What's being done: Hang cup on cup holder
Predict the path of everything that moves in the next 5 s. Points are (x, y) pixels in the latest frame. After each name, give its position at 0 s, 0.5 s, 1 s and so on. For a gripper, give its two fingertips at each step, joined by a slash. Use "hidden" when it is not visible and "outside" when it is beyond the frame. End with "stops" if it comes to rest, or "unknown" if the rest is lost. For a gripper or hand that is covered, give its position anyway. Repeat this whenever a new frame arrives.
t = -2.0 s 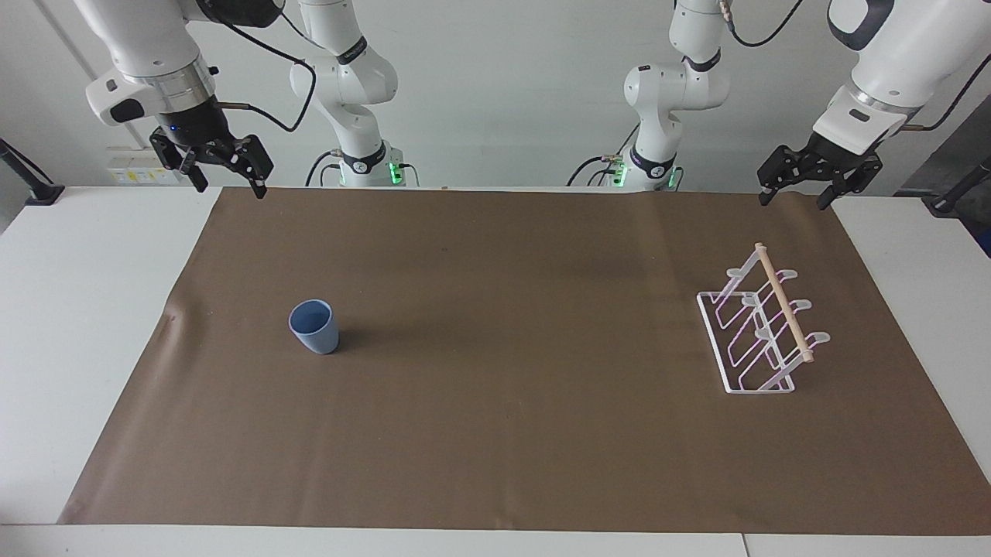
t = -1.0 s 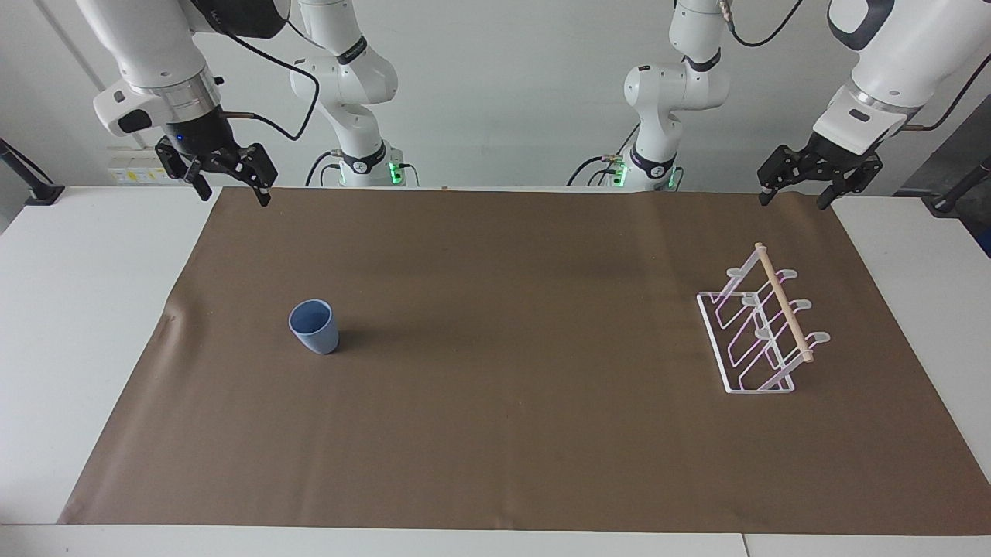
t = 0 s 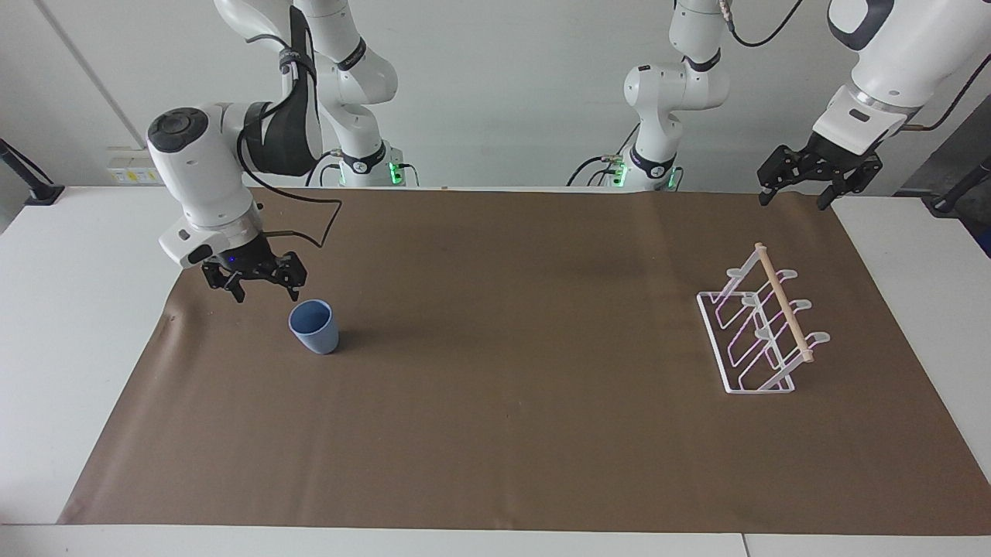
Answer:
blue cup: (314, 326) (314, 326) (314, 327) (314, 328) (316, 319) (354, 280) (400, 246) (430, 213) (456, 199) (472, 197) (507, 200)
robot's right gripper: (243, 298)/(294, 297) (262, 322)/(309, 319) (270, 329)/(312, 324) (292, 330)/(296, 330) (294, 321)/(297, 320) (329, 284)/(332, 283) (377, 255)/(379, 254) (408, 225)/(410, 224) (435, 213)/(436, 212) (450, 218)/(451, 216) (488, 217)/(488, 215)

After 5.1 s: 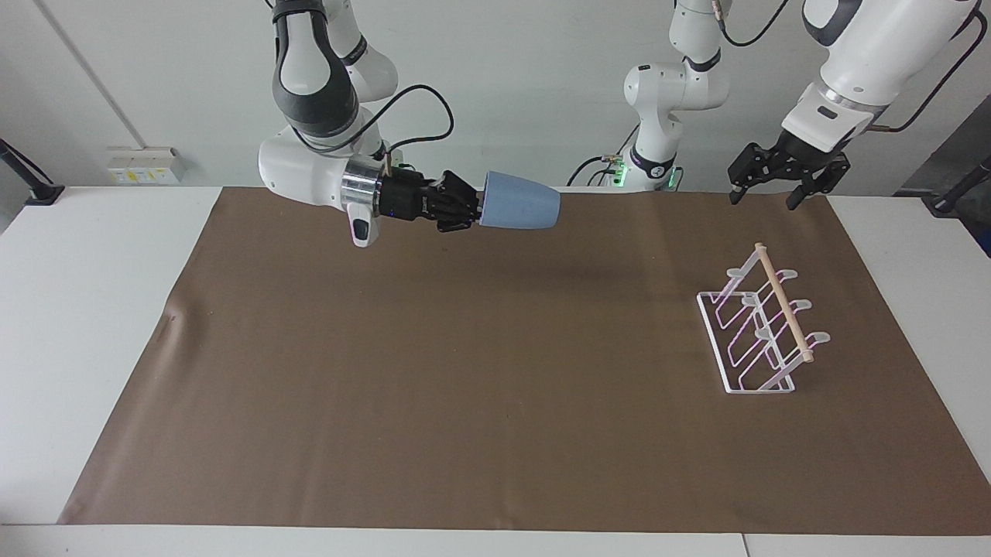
blue cup: (519, 201) (531, 198) (530, 198) (530, 198) (528, 200) (526, 201) (526, 201) (527, 202) (530, 204) (536, 209) (555, 219)
robot's left gripper: (739, 200)/(792, 204) (680, 197)/(719, 195) (640, 201)/(657, 184) (592, 196)/(592, 166) (571, 231)/(561, 194) (546, 227)/(537, 189) (545, 230)/(535, 192) (535, 229)/(528, 199) (538, 231)/(533, 203) (545, 236)/(540, 209) (559, 243)/(555, 217)
robot's right gripper: (500, 217)/(501, 215) (514, 213)/(514, 211) (513, 213)/(513, 212) (513, 214)/(513, 212) (511, 216)/(512, 214) (511, 217)/(511, 215) (511, 217)/(512, 215) (512, 217)/(512, 215) (513, 217)/(514, 215) (511, 221)/(514, 208) (487, 237)/(497, 207)

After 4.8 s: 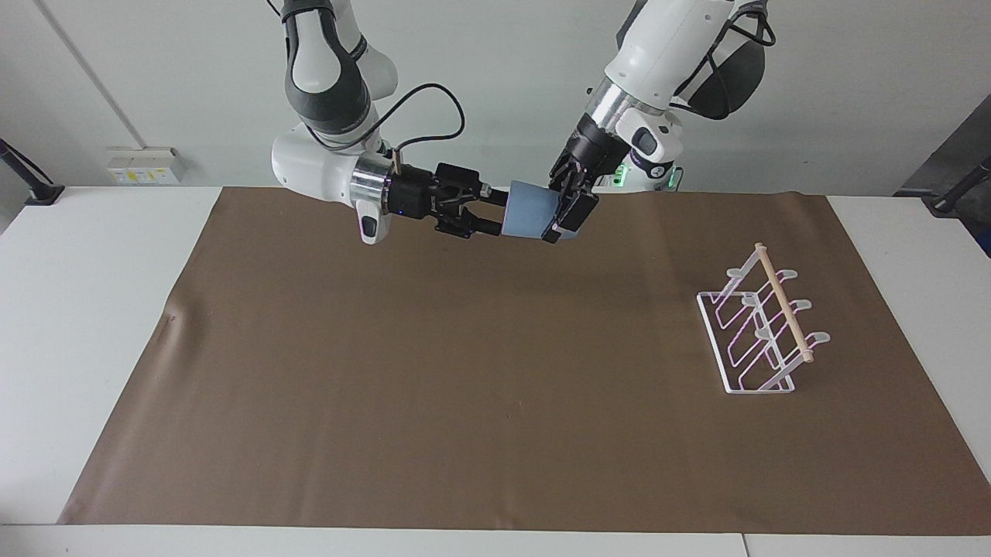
blue cup: (540, 212) (582, 233) (681, 261) (756, 282) (781, 298) (789, 308) (778, 326) (745, 348) stops
robot's left gripper: (549, 239)/(545, 212) (593, 257)/(591, 232) (696, 284)/(697, 257) (790, 298)/(792, 271) (817, 312)/(819, 283) (807, 325)/(810, 296) (796, 345)/(799, 316) (794, 346)/(798, 311) (784, 331)/(794, 294) (744, 286)/(772, 257) (742, 244)/(792, 235)
robot's right gripper: (501, 228)/(507, 202) (448, 255)/(471, 230) (357, 274)/(402, 263) (280, 261)/(333, 257) (222, 211)/(278, 212) (198, 183)/(256, 188) (195, 187)/(251, 193) (201, 191)/(255, 199) (220, 193)/(275, 199) stops

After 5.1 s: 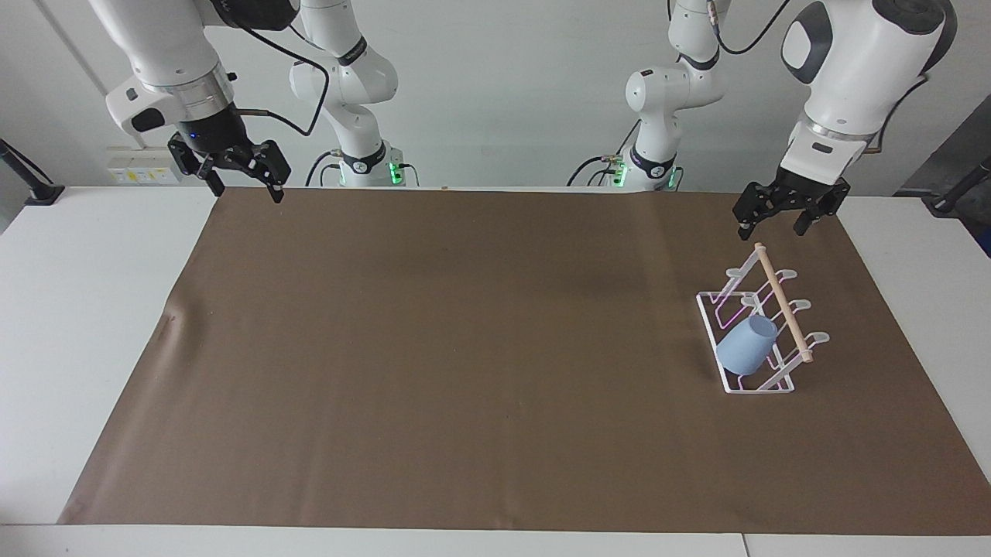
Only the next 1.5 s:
robot's left gripper: (747, 236)/(798, 231) (773, 219)/(826, 218) (768, 196)/(822, 199) (765, 196)/(819, 199)

